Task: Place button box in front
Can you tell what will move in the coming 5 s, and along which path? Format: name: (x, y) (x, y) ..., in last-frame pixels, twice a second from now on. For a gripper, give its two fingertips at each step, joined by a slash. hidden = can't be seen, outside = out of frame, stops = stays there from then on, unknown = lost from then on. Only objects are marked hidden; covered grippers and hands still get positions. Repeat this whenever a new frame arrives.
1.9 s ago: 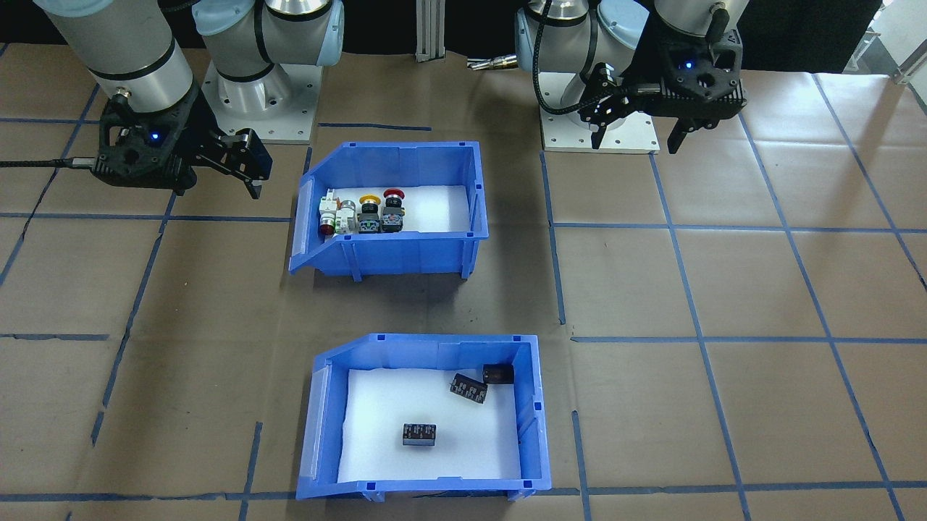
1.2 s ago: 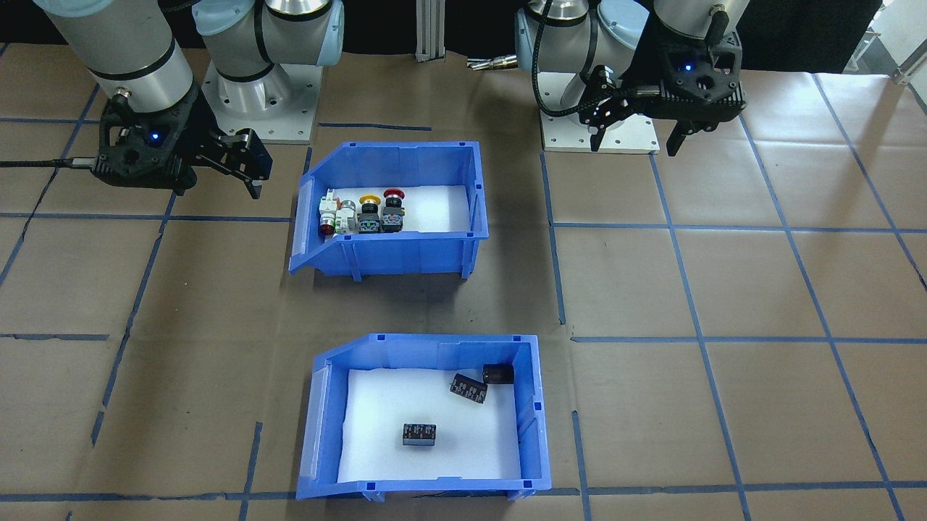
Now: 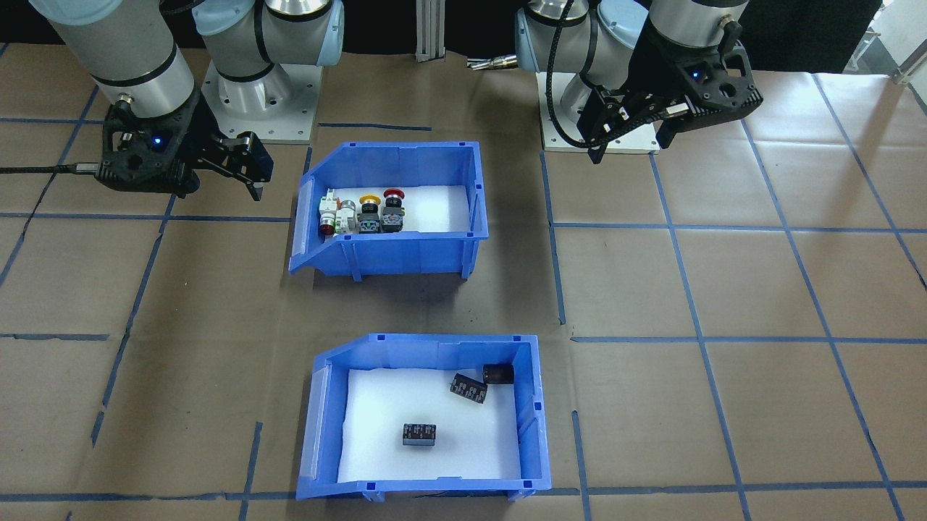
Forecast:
blue bin with black capacitors: (426, 415) (426, 415) (426, 415) (426, 415) (426, 415) (426, 415) (426, 415) (426, 415) (400, 421) (358, 431) (317, 441)
left gripper: (258, 200)/(183, 197) (248, 238)/(169, 261) (262, 278)/(194, 309) (318, 321)/(284, 327) (374, 365)/(374, 345) (414, 386)/(424, 354) (446, 394)/(451, 358) (452, 388)/(454, 368) (423, 386)/(425, 374) (381, 389)/(383, 377) (338, 392)/(341, 380)
right gripper: (595, 162)/(663, 148) (568, 150)/(619, 133) (536, 145)/(572, 125) (495, 153)/(521, 130) (455, 162)/(469, 136) (429, 167)/(437, 139) (411, 170)/(417, 142) (403, 168)/(406, 151) (401, 166)/(403, 155) stops

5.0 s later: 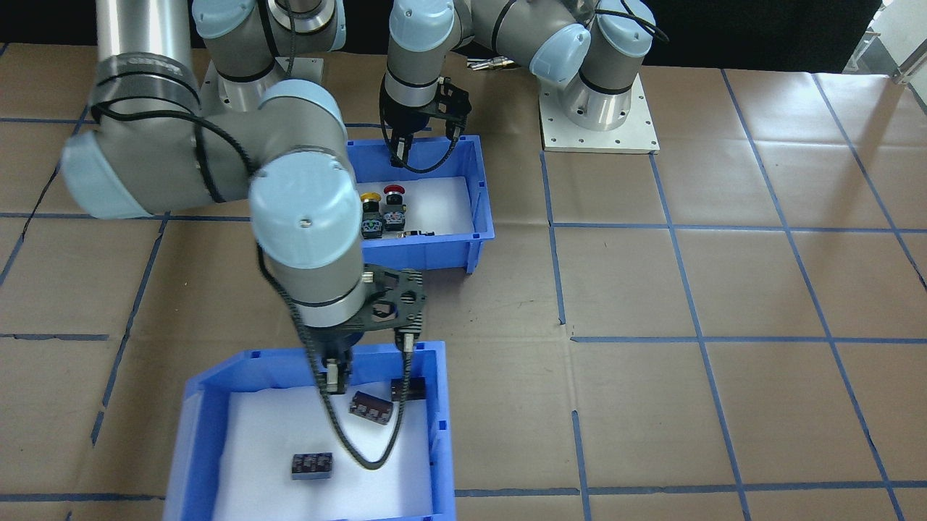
blue bin with push buttons: (397, 204) (410, 275) (422, 345) (422, 402) (386, 420) (365, 431) stops
blue bin with black capacitors: (313, 441) (228, 393) (143, 344) (85, 303) (101, 283) (132, 259) (188, 229) (243, 228) (297, 227) (352, 226) (373, 228)
left gripper: (335, 392)/(338, 381) (248, 340)/(249, 329) (161, 287)/(161, 277) (103, 244)/(102, 234) (122, 227)/(120, 218) (152, 206)/(150, 197) (204, 178)/(201, 169) (259, 179)/(257, 170) (314, 180)/(312, 171) (369, 181)/(368, 172) (392, 184)/(390, 175)
right gripper: (398, 166)/(400, 156) (414, 230)/(416, 219) (429, 293)/(432, 283) (431, 346)/(434, 335) (395, 371)/(399, 359) (377, 381)/(387, 363) (388, 363)/(416, 331) (458, 294)/(501, 272) (527, 224)/(587, 212) (597, 155)/(672, 152) (595, 142)/(672, 147)

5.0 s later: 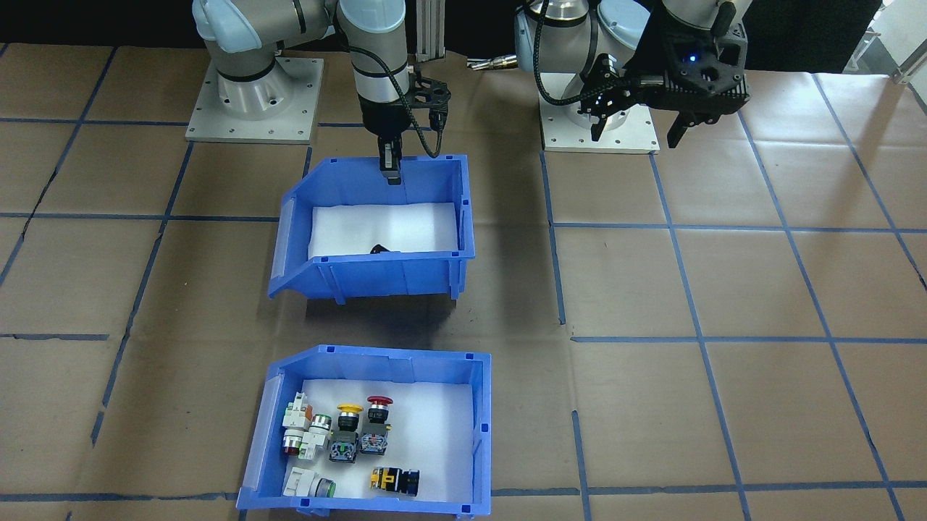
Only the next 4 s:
left gripper: (394, 184)/(392, 175) (392, 187)/(394, 171) (391, 190)/(395, 167) (369, 194)/(383, 162) (305, 199)/(335, 161) (291, 194)/(279, 171) (277, 189)/(224, 180) (267, 188)/(192, 186) (262, 190)/(187, 187)

